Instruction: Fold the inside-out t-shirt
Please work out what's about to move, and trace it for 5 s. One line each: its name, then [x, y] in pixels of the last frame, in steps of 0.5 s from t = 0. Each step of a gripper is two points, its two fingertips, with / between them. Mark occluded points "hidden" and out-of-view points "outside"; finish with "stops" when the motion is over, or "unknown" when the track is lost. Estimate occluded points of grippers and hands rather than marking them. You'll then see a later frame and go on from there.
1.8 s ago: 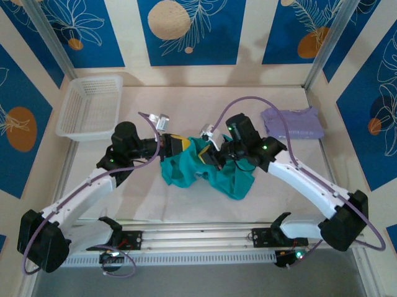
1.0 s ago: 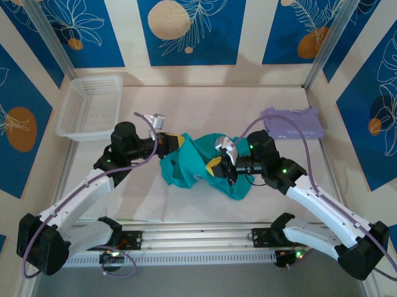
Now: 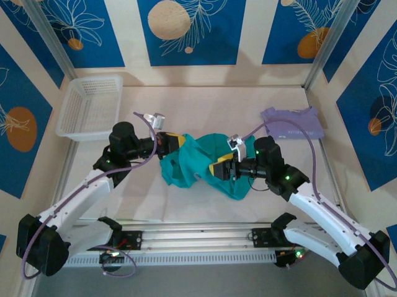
teal t-shirt: [209, 163] [209, 163] [209, 163] [209, 162] [208, 162] [207, 161] [185, 141] [179, 140] [187, 157] [189, 160] [189, 160]
robot's left gripper: [184, 138]/[184, 138] [183, 138]/[183, 138] [178, 142]/[178, 142] [168, 137]/[168, 137] [164, 136]/[164, 136] [161, 134]/[161, 134] [116, 80]/[116, 80] [126, 127]/[126, 127] [131, 146]/[131, 146] [134, 144]/[134, 144] [134, 143]/[134, 143]
robot's right gripper: [210, 166]/[218, 160] [208, 158]/[210, 157] [215, 153]/[216, 152] [232, 142]/[243, 142] [234, 156]/[246, 156] [240, 161]/[240, 161] [264, 113]/[265, 113] [245, 159]/[245, 159] [238, 180]/[246, 182] [236, 190]/[247, 191] [242, 191]/[245, 191]

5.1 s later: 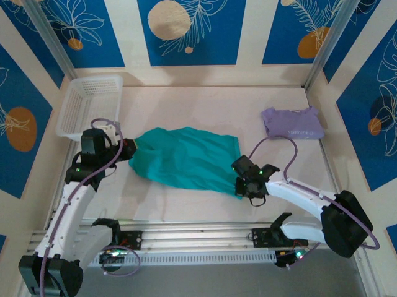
teal t-shirt: [189, 160] [180, 147] [171, 134] [189, 136] [166, 90] [167, 126] [182, 144] stops
robot's left gripper: [134, 143]/[134, 143] [128, 126]/[128, 126] [86, 75]/[86, 75] [113, 71]/[113, 71] [68, 43]/[68, 43] [46, 37]/[46, 37] [128, 60]/[128, 60] [148, 89]/[156, 86] [158, 139]/[170, 137] [184, 167]/[194, 174] [197, 169]/[205, 179]
robot's right gripper: [243, 191]/[245, 191] [247, 149]/[247, 149] [275, 108]/[276, 108] [269, 85]/[269, 85] [291, 77]/[292, 76] [310, 88]/[311, 88] [258, 75]/[259, 75] [241, 100]/[249, 101] [237, 149]/[248, 151] [244, 168]/[255, 171] [247, 173]/[256, 177]

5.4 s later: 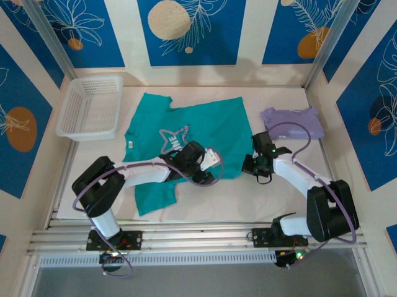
robot's left gripper: [207, 167]/[213, 178] [234, 163]/[237, 173] [241, 167]/[241, 168] [241, 167]/[241, 167] [241, 167]/[241, 167] [240, 168]/[240, 168] [234, 163]/[234, 163] [231, 161]/[231, 161] [224, 160]/[228, 166] [159, 173]/[172, 175] [134, 206]/[148, 205]
robot's right gripper: [247, 169]/[248, 169] [247, 162]/[247, 163] [249, 153]/[251, 154] [249, 154]/[255, 157] [243, 156]/[250, 159] [247, 155]/[249, 156] [248, 153]/[249, 153] [244, 149]/[244, 149] [247, 146]/[248, 146] [251, 143]/[251, 143] [250, 143]/[250, 143]

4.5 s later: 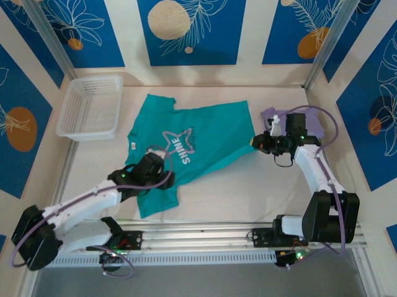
teal t-shirt: [181, 145] [181, 145] [179, 147] [186, 134] [185, 117] [187, 141] [188, 154] [188, 151] [187, 147] stops
robot's left gripper: [157, 173]/[171, 176] [134, 206]/[148, 205] [140, 211]/[140, 211] [147, 158]/[148, 158] [124, 103]/[124, 103] [51, 65]/[51, 65] [137, 78]/[141, 78] [150, 105]/[161, 104] [145, 146]/[156, 142] [148, 153]/[161, 150] [137, 187]/[152, 185]
robot's right gripper: [251, 143]/[251, 143] [250, 143]/[250, 143] [250, 143]/[250, 143] [255, 132]/[255, 132] [275, 100]/[276, 100] [314, 98]/[315, 98] [262, 84]/[262, 84] [243, 108]/[252, 110] [249, 153]/[259, 157] [256, 170]/[266, 175] [258, 170]/[258, 170]

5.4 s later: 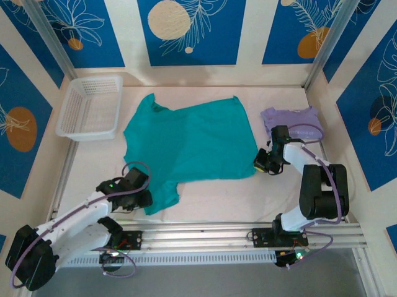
teal t-shirt: [186, 147] [186, 147] [187, 144] [188, 140] [189, 136] [189, 133] [189, 133] [192, 136] [198, 143] stops
robot's left gripper: [138, 203]/[148, 200] [142, 211]/[148, 209] [143, 204]/[143, 204] [137, 171]/[137, 171] [136, 149]/[136, 149] [132, 135]/[138, 132] [144, 155]/[152, 151] [146, 163]/[155, 159] [145, 165]/[154, 160] [142, 171]/[148, 167] [142, 170]/[148, 167]
robot's right gripper: [257, 167]/[257, 167] [258, 166]/[258, 166] [259, 166]/[259, 166] [257, 152]/[258, 152] [256, 144]/[256, 145] [251, 130]/[256, 133] [242, 142]/[248, 144] [251, 155]/[257, 156] [217, 152]/[227, 149] [161, 159]/[172, 150] [172, 146]/[178, 142]

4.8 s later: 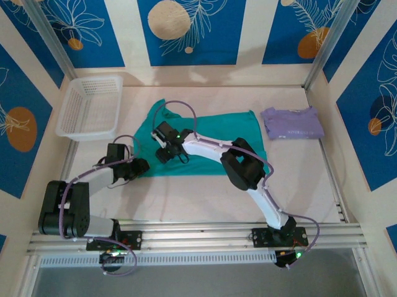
teal t-shirt: [198, 144] [198, 144] [197, 144] [197, 144] [197, 144] [197, 144] [197, 144] [197, 143] [195, 148] [193, 155] [192, 160]
robot's left gripper: [142, 170]/[148, 167] [142, 170]/[148, 167] [141, 164]/[148, 160] [152, 157]/[160, 153] [161, 139]/[169, 135] [160, 136]/[169, 133] [169, 145]/[178, 142] [171, 140]/[181, 137] [150, 160]/[160, 156] [142, 181]/[153, 176] [142, 143]/[153, 138]
robot's right gripper: [162, 156]/[171, 148] [184, 131]/[191, 128] [186, 144]/[194, 141] [193, 148]/[201, 146] [197, 151]/[206, 149] [220, 146]/[230, 146] [220, 149]/[230, 149] [230, 149]/[240, 149] [247, 156]/[257, 161] [247, 173]/[256, 178] [247, 133]/[258, 138]

